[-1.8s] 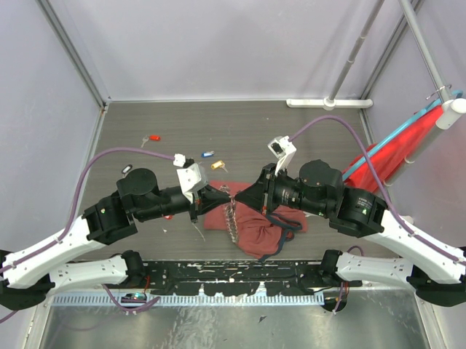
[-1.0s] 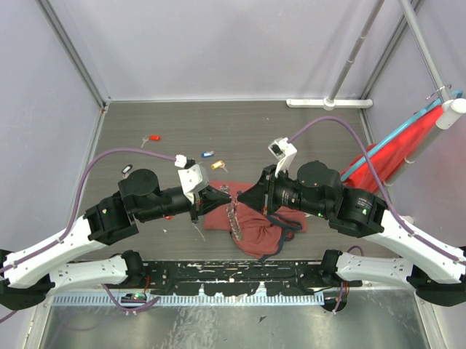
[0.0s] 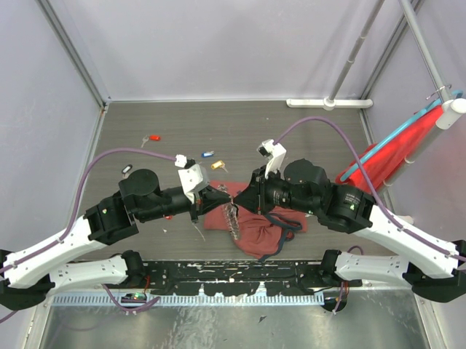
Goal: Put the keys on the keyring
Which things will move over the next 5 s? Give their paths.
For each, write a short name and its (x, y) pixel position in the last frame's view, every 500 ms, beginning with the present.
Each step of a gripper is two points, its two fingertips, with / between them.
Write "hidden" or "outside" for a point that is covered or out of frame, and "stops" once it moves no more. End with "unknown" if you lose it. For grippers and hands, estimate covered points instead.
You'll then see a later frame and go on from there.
large metal keyring with clips: (230, 212) (230, 212) (239, 217) (238, 220) (237, 220) (241, 218) (251, 220) (252, 225) (250, 217) (250, 213) (246, 208)
key with black tag: (236, 204) (235, 209) (242, 212) (242, 217) (241, 219) (246, 218) (254, 216) hidden hidden (253, 209) (248, 207)
robot's left gripper: (231, 197)/(231, 197) (231, 198)/(231, 198) (238, 202)/(238, 202) (238, 206)/(238, 206) (238, 207)/(238, 207) (237, 202)/(238, 211) (229, 200)/(230, 209) (226, 203)/(227, 211) (228, 203)/(230, 211) (233, 204)/(235, 212) (237, 203)/(239, 212)
robot's right gripper: (235, 199)/(237, 198) (250, 193)/(255, 186) (242, 203)/(243, 197) (242, 209)/(242, 203) (239, 209)/(239, 207) (245, 206)/(245, 206) (251, 208)/(251, 208) (253, 214)/(253, 214) (250, 207)/(250, 207) (255, 198)/(255, 198) (253, 194)/(253, 194)

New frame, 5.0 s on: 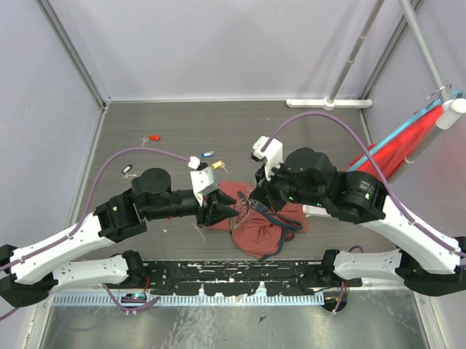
large metal keyring with clips: (245, 207) (244, 207) (248, 205) (243, 204) (246, 216) (246, 227) (245, 230) (247, 231) (247, 231) (247, 230) (243, 226)
key with black tag: (248, 207) (246, 205) (245, 202) (245, 201) (250, 213) (248, 226) (249, 228) (250, 229) (250, 230) (250, 229) (247, 223)
robot's left gripper: (237, 203)/(239, 212) (239, 202)/(241, 211) (241, 201)/(243, 208) (239, 198)/(242, 207) (233, 197)/(236, 205) (245, 212)/(245, 217) (248, 215)/(248, 221) (247, 216)/(247, 221) (248, 217)/(248, 220) (247, 219)/(247, 219) (244, 214)/(244, 214)
robot's right gripper: (252, 194)/(252, 194) (250, 193)/(250, 193) (251, 189)/(251, 189) (250, 187)/(250, 187) (250, 204)/(250, 204) (249, 218)/(249, 218) (249, 219)/(249, 219) (250, 220)/(250, 220) (249, 220)/(249, 220) (249, 220)/(249, 220) (253, 208)/(256, 199)

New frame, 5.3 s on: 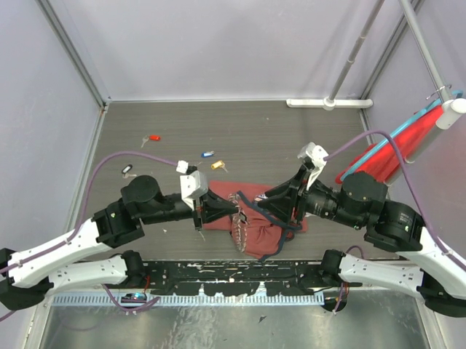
large metal keyring with clips: (239, 222) (235, 215) (234, 214) (234, 214) (237, 216) (240, 222) (242, 225) (242, 224) (249, 223) (249, 226) (248, 228)
key with black tag: (243, 217) (240, 210) (238, 207) (239, 208) (241, 210) (244, 219) (246, 222) (248, 222) (255, 221) (257, 224) (257, 225)
robot's left gripper: (238, 208)/(238, 208) (233, 199)/(233, 199) (233, 198)/(233, 198) (233, 199)/(233, 199) (236, 200)/(236, 200) (240, 207)/(240, 207) (243, 210)/(243, 210) (243, 211)/(243, 211) (236, 204)/(237, 213) (246, 211)/(247, 218) (247, 212)/(247, 220)
robot's right gripper: (257, 202)/(263, 193) (241, 196)/(246, 191) (235, 200)/(238, 197) (240, 201)/(241, 200) (244, 202)/(247, 198) (248, 204)/(249, 199) (242, 213)/(242, 207) (242, 211)/(242, 211) (254, 206)/(254, 206) (253, 215)/(253, 215) (253, 215)/(253, 215)

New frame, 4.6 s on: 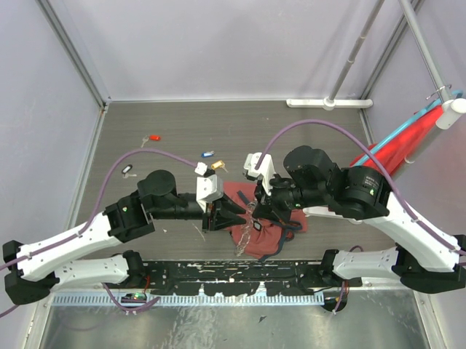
large metal keyring with clips: (248, 228) (248, 228) (248, 230) (244, 230) (239, 222) (238, 214) stops
key with black tag: (257, 225) (257, 226) (255, 228) (252, 227) (245, 217) (243, 210) stops
robot's left gripper: (246, 213)/(247, 220) (248, 213)/(248, 220) (250, 213)/(250, 219) (250, 217)/(250, 217) (241, 209)/(241, 209) (238, 201)/(238, 201) stops
robot's right gripper: (254, 214)/(254, 214) (253, 215)/(253, 215) (252, 216)/(252, 216) (251, 217)/(251, 217) (252, 208)/(256, 199) (246, 205)/(251, 196) (241, 204)/(246, 197) (242, 201)/(243, 200) (243, 201)/(243, 201) (241, 202)/(241, 202) (243, 201)/(245, 198)

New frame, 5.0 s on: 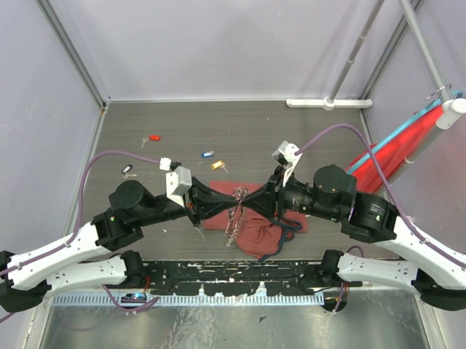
large metal keyring with clips: (236, 216) (241, 219) (242, 219) (238, 221) (236, 222) (238, 222) (244, 221) (251, 220) (255, 226) (248, 223) (247, 227)
key with black tag: (242, 207) (242, 209) (245, 216) (243, 219) (244, 219) (244, 219) (249, 218) (255, 217) hidden hidden hidden
robot's left gripper: (238, 201)/(238, 201) (238, 201)/(238, 201) (240, 205)/(240, 205) (241, 207)/(241, 207) (240, 206)/(240, 206) (240, 206)/(240, 206) (240, 206)/(240, 207) (233, 201)/(234, 209) (225, 202)/(226, 209) (234, 210)/(235, 216) (243, 212)/(244, 220)
robot's right gripper: (243, 200)/(246, 197) (252, 199)/(255, 192) (243, 206)/(245, 200) (241, 211)/(242, 205) (242, 213)/(243, 206) (241, 212)/(242, 209) (241, 210)/(241, 210) (254, 208)/(254, 208) (261, 213)/(261, 213) (256, 214)/(256, 214) (252, 217)/(252, 217)

